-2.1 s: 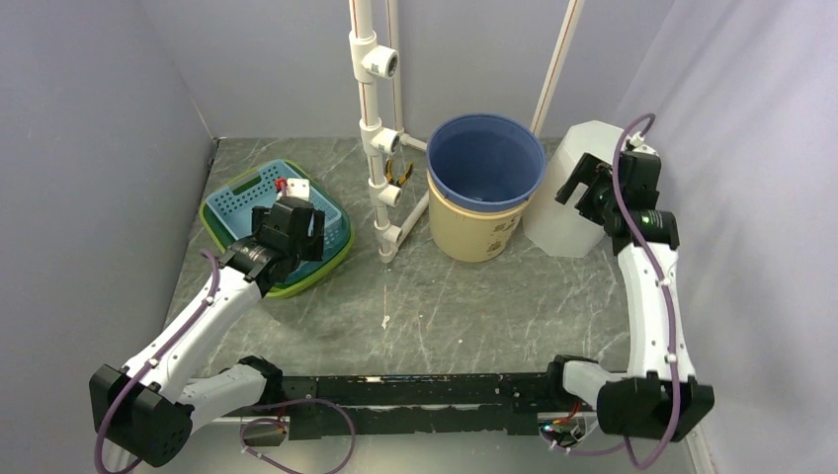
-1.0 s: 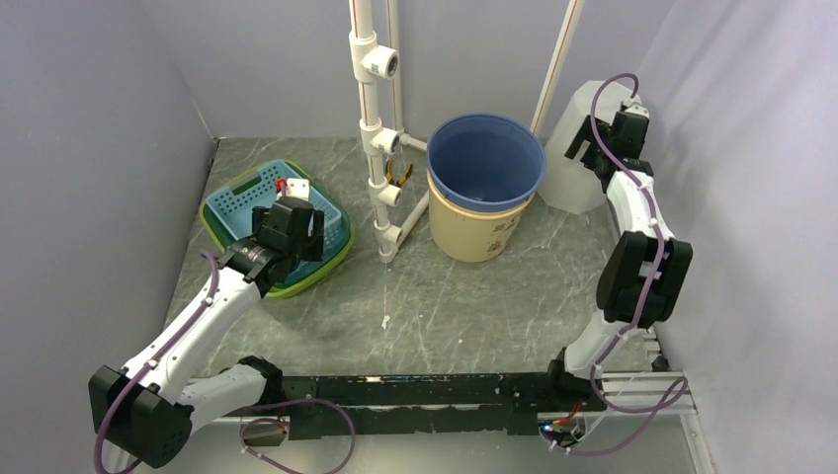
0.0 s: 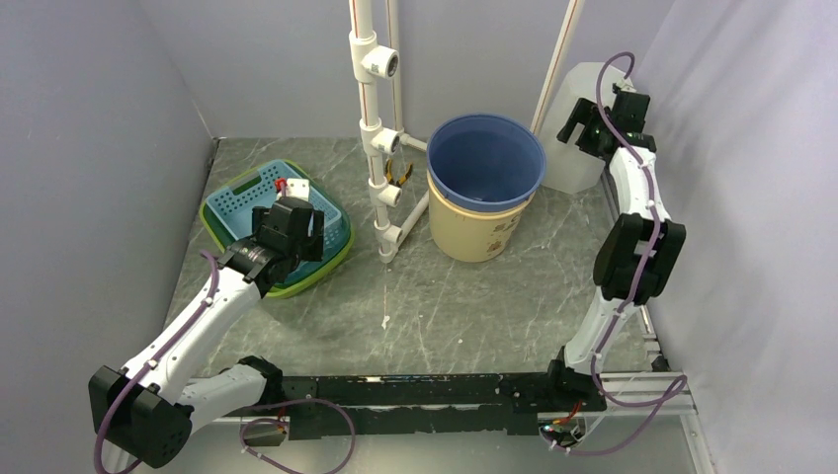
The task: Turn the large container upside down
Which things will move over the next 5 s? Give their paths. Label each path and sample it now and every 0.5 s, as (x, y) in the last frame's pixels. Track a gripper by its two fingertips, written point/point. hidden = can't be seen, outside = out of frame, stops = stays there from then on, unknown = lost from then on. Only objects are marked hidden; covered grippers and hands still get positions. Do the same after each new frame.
nested blue and beige buckets: (484, 186) (484, 186) (484, 186) (484, 186) (482, 189) (483, 217) (470, 248) (458, 264) stops
robot's left gripper: (271, 241)/(309, 243) (270, 240)/(308, 242) (270, 240)/(309, 242) (271, 241)/(309, 243) (271, 241)/(309, 243) (271, 241)/(309, 242) (301, 240)/(337, 241) (348, 249)/(372, 254) (353, 253)/(376, 256) (355, 258)/(379, 257) (361, 276)/(382, 271)
robot's right gripper: (560, 136)/(591, 150) (571, 121)/(601, 140) (537, 136)/(562, 152) (521, 168)/(551, 177) (536, 176)/(539, 177) (545, 189)/(547, 189) (515, 220)/(517, 220) (503, 213)/(527, 211) (460, 226)/(487, 206) (401, 286)/(415, 257) (404, 286)/(414, 265)

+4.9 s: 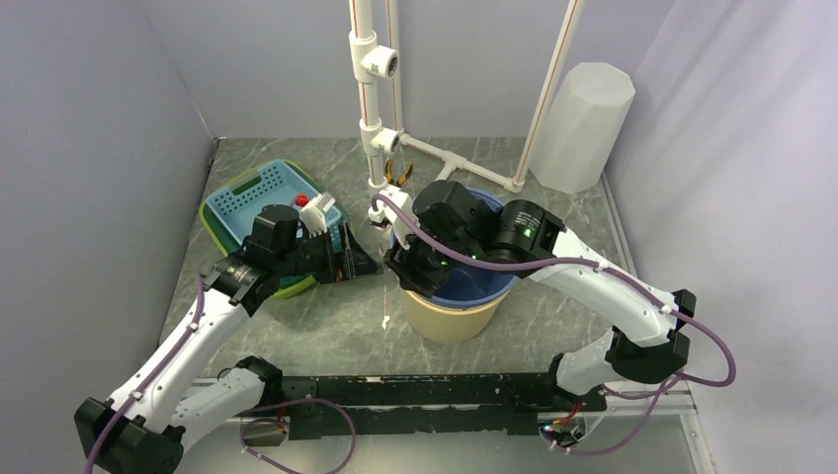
nested blue and beige buckets: (457, 263) (456, 261) (454, 254) (456, 251) (457, 250) (459, 249) (461, 248) (468, 254) (473, 257) stops
robot's left gripper: (360, 273)/(381, 269) (371, 278)/(388, 270) (382, 278)/(397, 269) (392, 282)/(413, 279) (392, 282)/(414, 281) (392, 278)/(414, 275) (397, 275)/(415, 267) (396, 273)/(415, 264) (400, 277)/(420, 270) stops
robot's right gripper: (403, 285)/(413, 264) (407, 279)/(408, 277) (412, 273)/(412, 272) (420, 273)/(420, 272) (419, 280)/(424, 270) (425, 275)/(426, 273) (427, 273)/(428, 272) (439, 278)/(440, 276) (435, 275)/(436, 274) (439, 288)/(440, 286) (444, 287)/(444, 286)

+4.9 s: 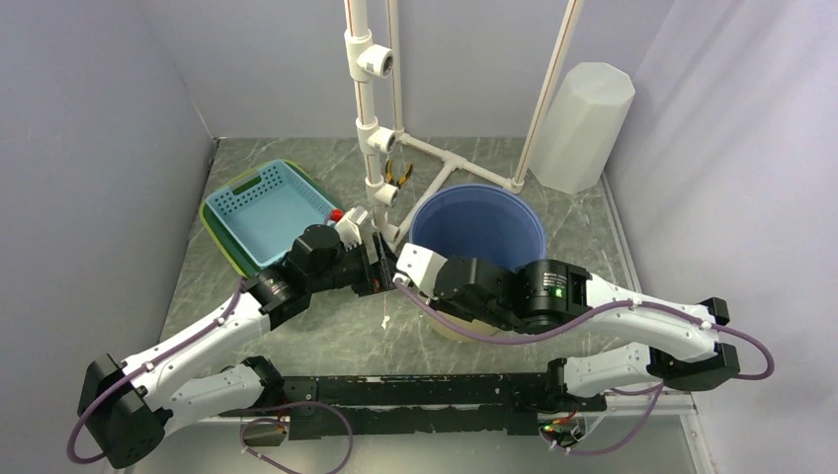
nested blue and beige buckets: (477, 259) (474, 250) (478, 257) (475, 249) (473, 242) (472, 243) (474, 248) (481, 259) (485, 266) stops
robot's left gripper: (397, 283)/(418, 277) (394, 279)/(417, 271) (397, 274)/(419, 267) (403, 269)/(421, 263) (407, 273)/(421, 266) (409, 271)/(421, 264) stops
robot's right gripper: (444, 288)/(444, 287) (440, 283)/(441, 281) (445, 280)/(445, 278) (439, 268)/(440, 266) (433, 266)/(434, 264) (432, 267)/(433, 265) (436, 269)/(437, 267) (444, 281)/(444, 279) stops

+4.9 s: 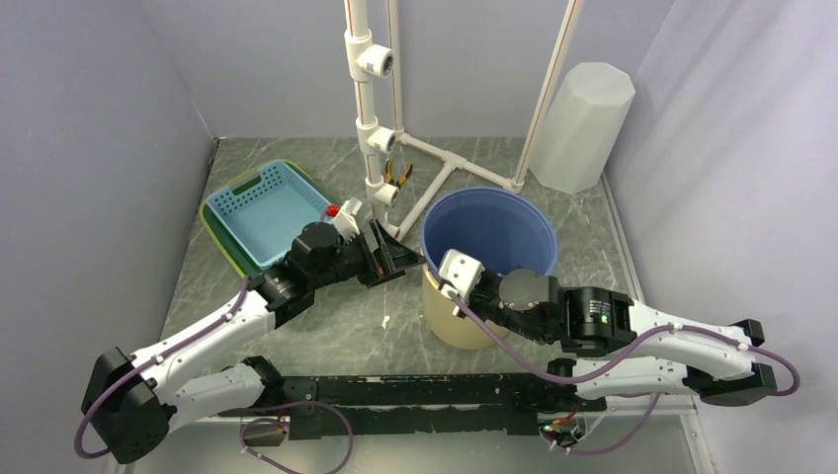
nested blue and beige buckets: (487, 266) (483, 263) (461, 270) (443, 276) (437, 278) (437, 279) (432, 278) (424, 282) stops
robot's left gripper: (404, 272)/(423, 260) (399, 269)/(419, 257) (374, 267)/(399, 260) (372, 231)/(400, 226) (373, 237)/(401, 235) (352, 249)/(384, 248) (371, 256)/(379, 256) (365, 253)/(369, 253) (362, 254)/(365, 254) (362, 254)/(365, 254) (360, 258)/(372, 258)
robot's right gripper: (444, 279)/(445, 277) (438, 275)/(439, 273) (425, 285)/(426, 284) (412, 299)/(413, 297) (411, 310)/(411, 308) (411, 308)/(411, 306) (409, 309)/(409, 307) (405, 289)/(423, 252) (470, 224)/(504, 210) (469, 251)/(491, 240) (483, 246)/(484, 245)

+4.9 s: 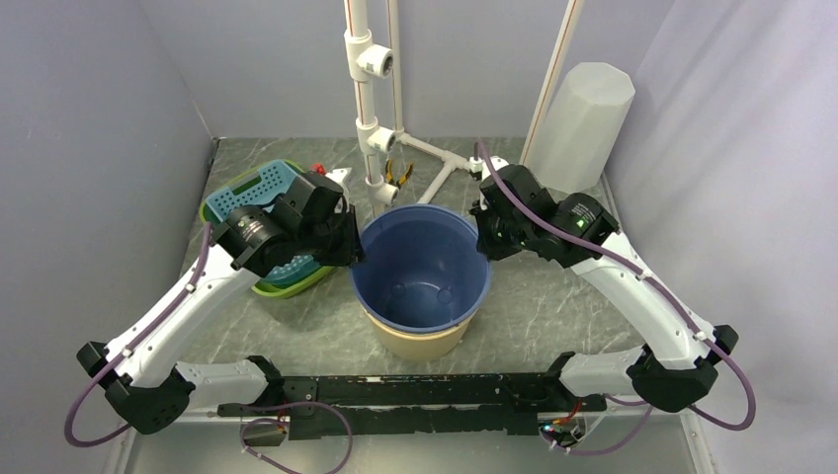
nested blue and beige buckets: (422, 282) (440, 282) (461, 265) (484, 248) (490, 223) (495, 203) (492, 215) (490, 226) (492, 230) stops
robot's left gripper: (361, 258)/(365, 258) (375, 259)/(391, 262) (392, 264)/(395, 265) (395, 246)/(412, 252) (379, 240)/(400, 246) (384, 240)/(409, 248) (405, 225)/(431, 233) (427, 228)/(437, 230) (432, 232)/(439, 233) (438, 247)/(446, 249) (431, 240)/(440, 243)
robot's right gripper: (482, 247)/(483, 246) (499, 243)/(500, 242) (520, 234)/(521, 233) (546, 223)/(547, 223) (567, 194)/(568, 194) (556, 192)/(557, 192) (552, 191)/(553, 192) (552, 201)/(553, 201) (555, 206)/(556, 206) stops

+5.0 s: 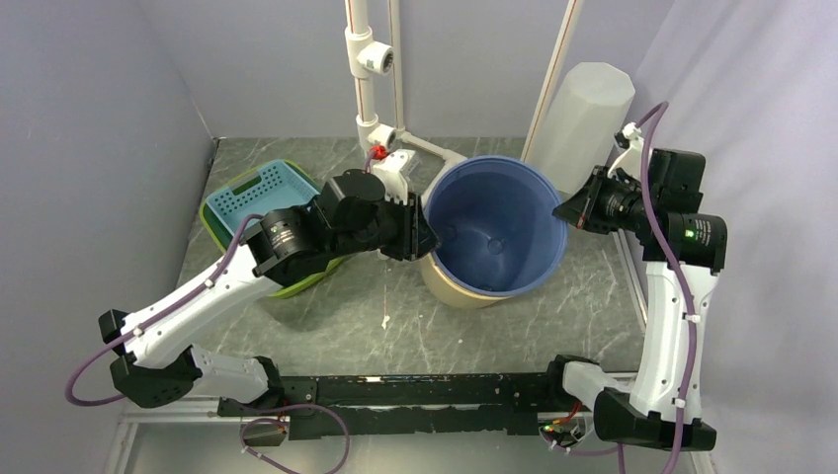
nested blue and beige buckets: (494, 232) (503, 245) (505, 244) (487, 239) (481, 235) (482, 230) (483, 235) (480, 240) (471, 244) (467, 243) (471, 232)
robot's left gripper: (432, 240)/(441, 243) (442, 255)/(450, 259) (459, 262)/(465, 267) (389, 249)/(423, 261) (413, 252)/(436, 260) (418, 232)/(419, 232) (431, 242)/(433, 243) (426, 245)/(427, 245) (426, 247)/(427, 247) (422, 238)/(423, 238) (403, 233)/(429, 242)
robot's right gripper: (557, 211)/(557, 211) (565, 220)/(566, 220) (562, 207)/(563, 207) (545, 197)/(546, 197) (542, 200)/(543, 200) (546, 206)/(547, 206) (545, 212)/(552, 214) (526, 223)/(536, 224) (523, 223)/(533, 223) (522, 224)/(524, 224) (532, 220)/(534, 221)

